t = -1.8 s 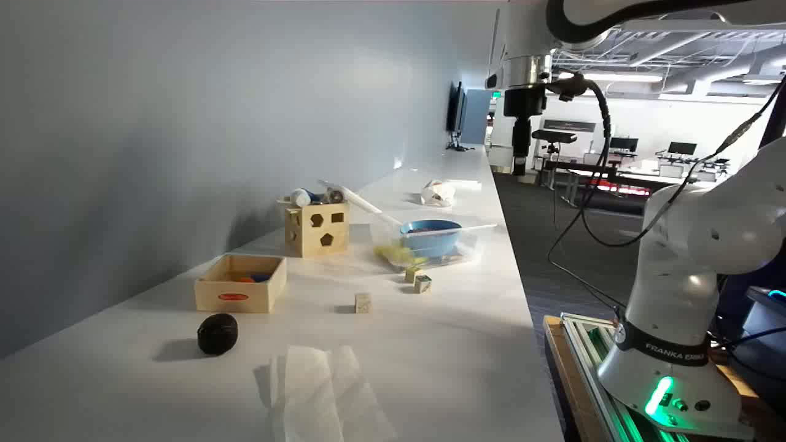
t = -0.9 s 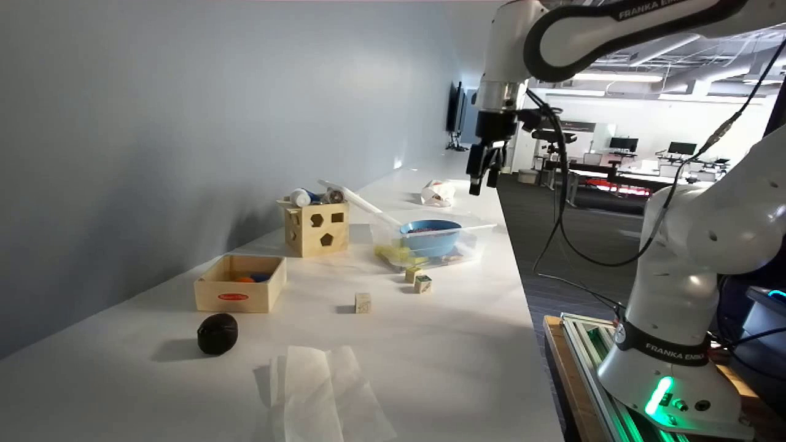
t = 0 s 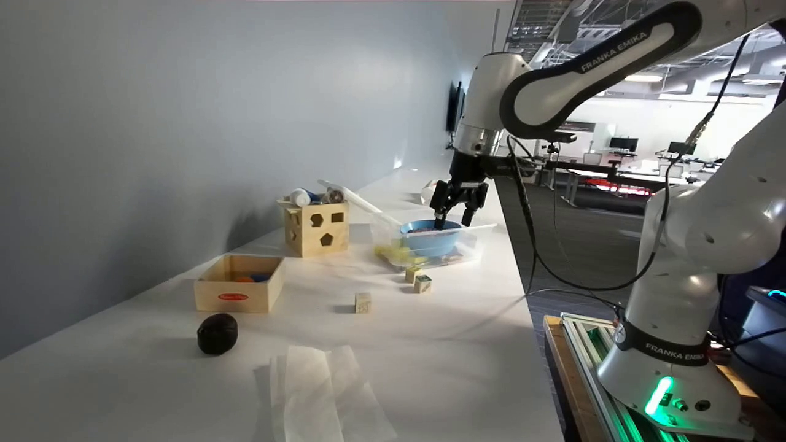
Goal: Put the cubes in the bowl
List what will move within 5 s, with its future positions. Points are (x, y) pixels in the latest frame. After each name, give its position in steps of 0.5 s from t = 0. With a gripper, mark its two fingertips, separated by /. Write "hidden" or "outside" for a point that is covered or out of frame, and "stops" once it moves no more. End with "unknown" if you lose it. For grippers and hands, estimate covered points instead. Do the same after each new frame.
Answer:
wooden cube with dark print: (422, 284) (422, 284) (422, 284) (419, 277) (416, 271) (416, 251) (416, 229) (412, 232) (404, 257) stops
gripper: (464, 224)/(439, 228) (446, 258)/(417, 257) (440, 281)/(410, 283) (428, 286)/(404, 288) (417, 280)/(406, 280) (416, 206)/(405, 202) (422, 203)/(412, 200) (414, 227)/(404, 226) (418, 224)/(396, 222) (436, 241)/(407, 244) (435, 255)/(406, 261)

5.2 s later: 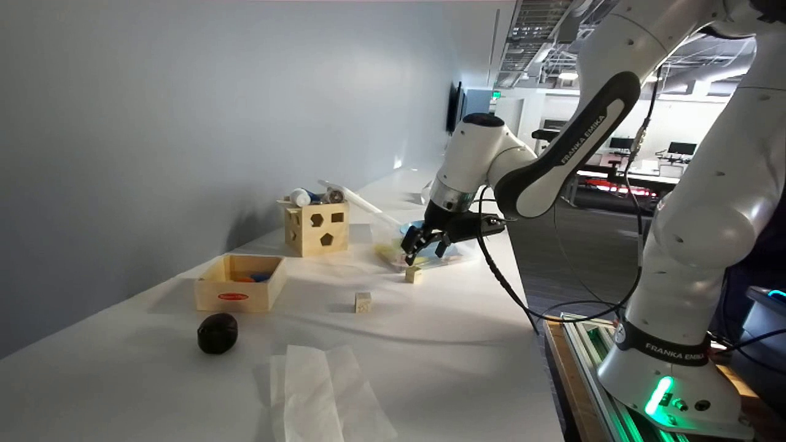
yellowish wooden cube: (413, 275) (413, 275) (413, 275) (408, 274) (405, 243) (410, 191) (410, 214) (410, 237) (405, 259) stops
gripper: (436, 255)/(409, 263) (434, 262)/(406, 270) (422, 271)/(401, 277) (409, 278)/(399, 281) (399, 240)/(388, 241) (415, 188)/(404, 186) (420, 209)/(409, 208) (413, 229)/(400, 229) (415, 216)/(387, 215) (410, 245)/(386, 256) (395, 267)/(382, 282)

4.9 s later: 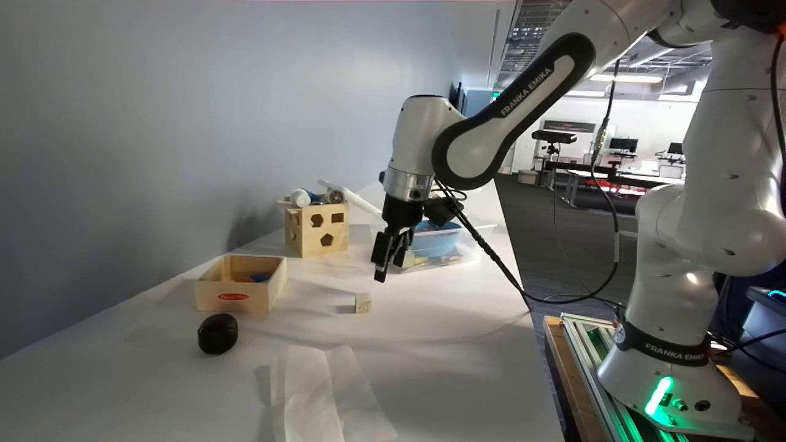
wooden cube with red print: (362, 302) (362, 302) (362, 302) (362, 302) (362, 302) (362, 296) (367, 254) (390, 202) (405, 210) (399, 237) (397, 248)
gripper: (397, 265)/(380, 279) (400, 264)/(390, 284) (395, 274)/(391, 293) (380, 283)/(382, 304) (363, 293)/(363, 315) (361, 299)/(360, 309) (359, 256)/(355, 263) (392, 194)/(385, 196) (409, 210)/(400, 211) (402, 233)/(391, 234) (413, 219)/(389, 221)

